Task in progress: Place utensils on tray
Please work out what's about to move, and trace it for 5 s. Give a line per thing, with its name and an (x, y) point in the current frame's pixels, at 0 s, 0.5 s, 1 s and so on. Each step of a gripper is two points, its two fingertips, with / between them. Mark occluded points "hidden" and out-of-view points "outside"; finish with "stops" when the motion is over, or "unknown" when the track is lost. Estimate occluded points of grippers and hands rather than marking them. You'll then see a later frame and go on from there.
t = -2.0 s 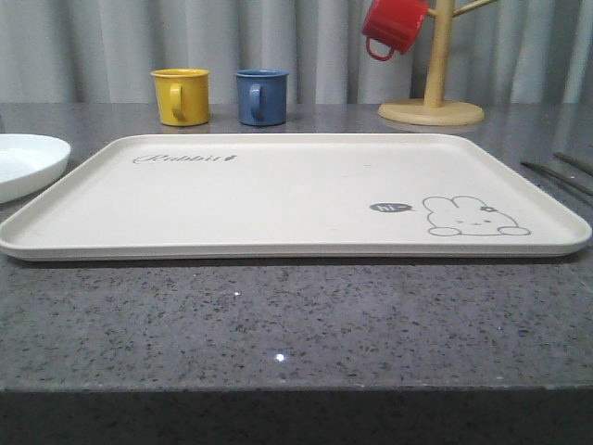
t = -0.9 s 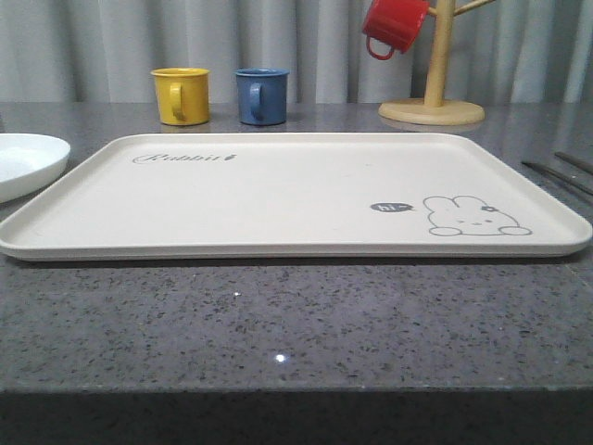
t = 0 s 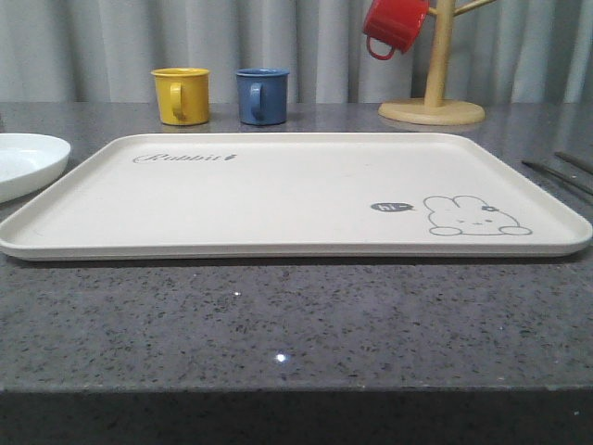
white plate: (26, 167) (26, 167) (26, 167) (26, 167) (26, 167) (28, 168) (89, 114) (182, 148) (203, 191) stops
robot's left gripper: outside outside outside outside outside outside outside (120, 129)/(121, 128) (109, 155)/(138, 150) (80, 1)/(117, 4) outside

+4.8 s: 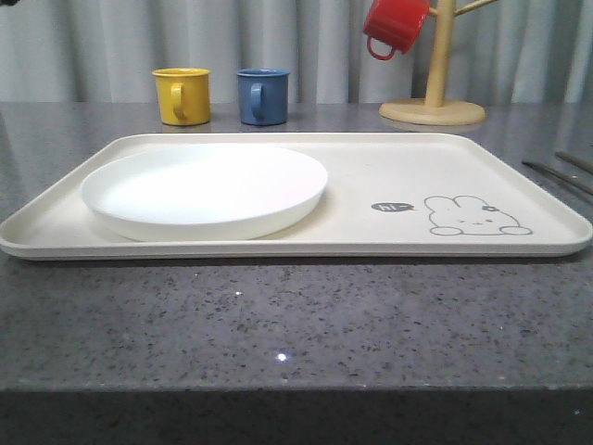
metal fork: (573, 184) (573, 184) (573, 184) (573, 184) (573, 183) (572, 173) (521, 144) (428, 158) (389, 194) stops
robot's right gripper: outside outside outside outside (586, 190)/outside outside (550, 126)/(559, 126) (413, 160)/(421, 161) (382, 181)/(401, 185) (499, 79)/(541, 75) outside

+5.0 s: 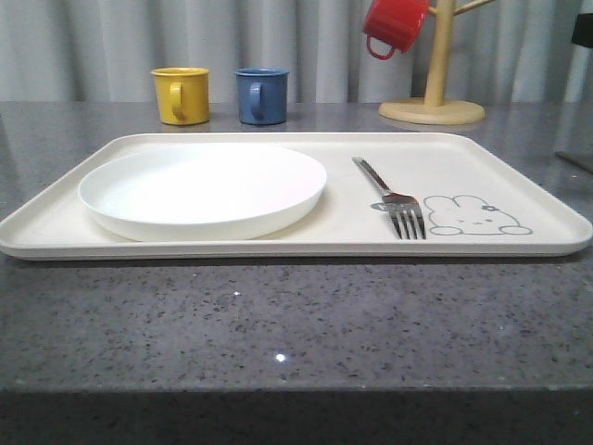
metal chopsticks: (578, 163) (578, 163) (563, 164) (492, 170) (449, 182) (441, 199) stops
robot's right gripper: outside outside outside (513, 139)/(531, 142) (450, 177)/(471, 183) (469, 142)/(499, 147) outside outside outside outside outside

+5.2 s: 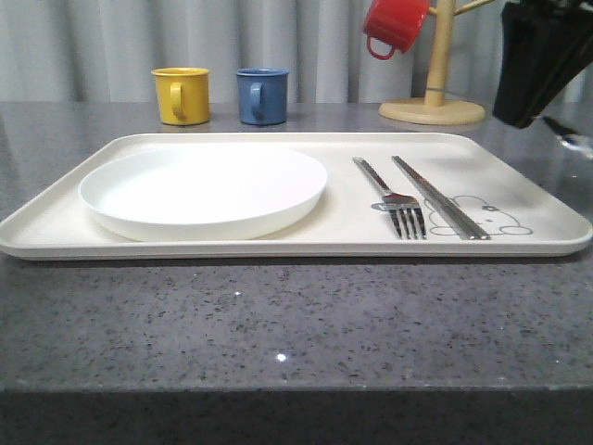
metal spoon: (528, 120) (492, 196) stops
robot's right gripper: (527, 110)/(536, 112) (480, 183)/(496, 186) (481, 100)/(516, 103) outside outside outside stops

